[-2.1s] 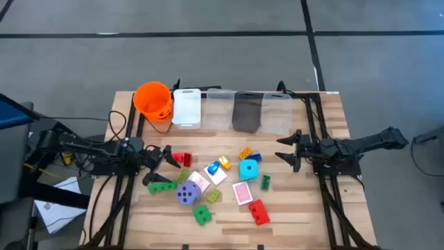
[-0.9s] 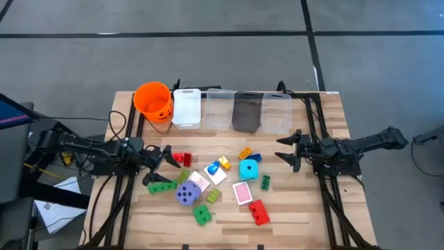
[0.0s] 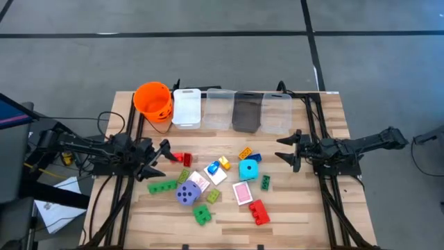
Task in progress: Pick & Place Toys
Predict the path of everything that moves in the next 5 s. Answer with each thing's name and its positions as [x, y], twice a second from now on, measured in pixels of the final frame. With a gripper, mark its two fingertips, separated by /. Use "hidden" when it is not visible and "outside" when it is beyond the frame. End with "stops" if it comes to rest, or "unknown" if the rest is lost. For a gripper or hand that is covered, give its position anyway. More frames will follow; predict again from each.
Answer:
robot's left gripper: [178, 161]/[167, 175] [179, 161]/[168, 175] [183, 164]/[175, 179] [186, 171]/[178, 186] [183, 180]/[173, 195] [183, 180]/[172, 197] [184, 178]/[173, 196] [183, 181]/[171, 198] [185, 182]/[174, 198] [186, 182]/[176, 198] [188, 183]/[178, 199]

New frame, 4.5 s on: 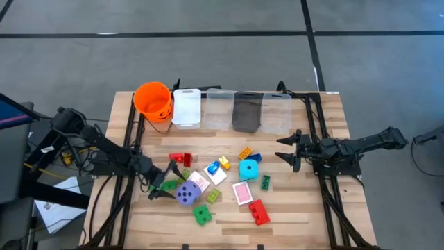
purple die: [188, 193] [189, 194] [190, 194] [191, 194] [193, 192] [201, 174] [215, 131] [222, 98] stops
robot's left gripper: [186, 182]/[176, 198] [188, 183]/[178, 199] [190, 183]/[179, 200] [189, 184]/[180, 199] [190, 184]/[181, 199] [194, 162]/[191, 180] [205, 118]/[211, 136] [214, 94]/[221, 108] [215, 91]/[222, 105] [215, 94]/[222, 108] [215, 91]/[223, 103]

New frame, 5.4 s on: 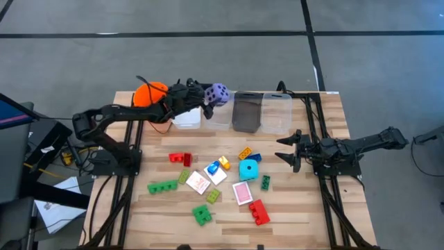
purple die: [217, 95] [216, 117] stops
robot's left gripper: [213, 86]/[222, 99] [212, 93]/[219, 108] [220, 131]/[217, 145] [232, 152]/[230, 171] [242, 151]/[243, 169] [242, 155]/[242, 172] [241, 159]/[241, 176] [241, 161]/[240, 179] [241, 160]/[241, 177] stops

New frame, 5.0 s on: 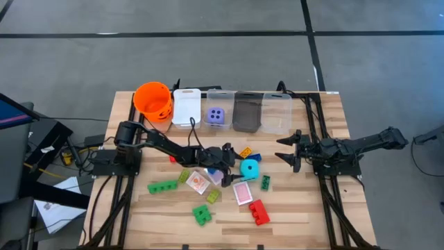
robot's left gripper: [244, 160]/[244, 177] [243, 160]/[243, 177] [243, 161]/[243, 176] [244, 161]/[244, 173] [244, 164]/[244, 172] [244, 162]/[244, 177] [242, 146]/[243, 163] [209, 136]/[216, 148] [209, 164]/[217, 176] [209, 166]/[216, 175] [213, 163]/[215, 167]

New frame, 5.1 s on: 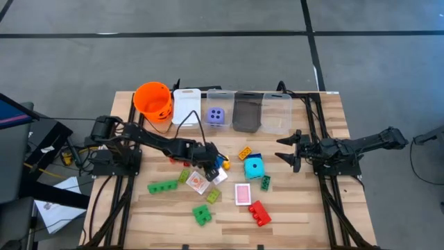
light blue toy brick: [218, 162] [191, 113] [181, 105] [182, 121] stops
small red toy brick: [176, 158] [176, 158] [176, 158] [176, 158] [176, 158] [176, 158] [176, 158] [179, 149] [182, 141] [185, 116] [185, 104]
robot's left gripper: [214, 161]/[216, 165] [186, 113]/[190, 117] [175, 103]/[183, 109] [185, 107]/[195, 118] [192, 149]/[193, 163] [178, 146]/[180, 160] [175, 150]/[177, 163] [174, 155]/[176, 164] [180, 144]/[182, 151] [187, 106]/[192, 111] [179, 95]/[191, 105]
robot's right gripper: [275, 153]/[276, 141] [275, 153]/[276, 141] [275, 153]/[276, 140] [275, 152]/[277, 139] [279, 147]/[279, 134] [288, 140]/[288, 125] [284, 135]/[286, 121] [282, 132]/[285, 119] stops

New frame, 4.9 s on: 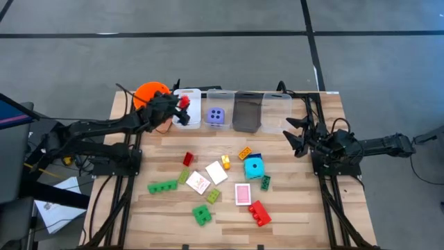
small red toy brick: [183, 102] [193, 112] stops
robot's left gripper: [179, 96]/[190, 104] [200, 122]/[203, 132] [194, 160]/[194, 174] [168, 166]/[174, 180] [185, 151]/[192, 165] [197, 125]/[205, 141] [191, 110]/[202, 123] [193, 112]/[203, 124] [198, 119]/[205, 132] stops
robot's right gripper: [283, 131]/[285, 119] [281, 132]/[284, 120] [280, 133]/[283, 121] [276, 133]/[279, 121] [260, 146]/[263, 131] [261, 160]/[264, 147] [266, 165]/[268, 153] [267, 171]/[268, 158] [267, 173]/[267, 159] [265, 168]/[267, 155] [267, 172]/[267, 159]

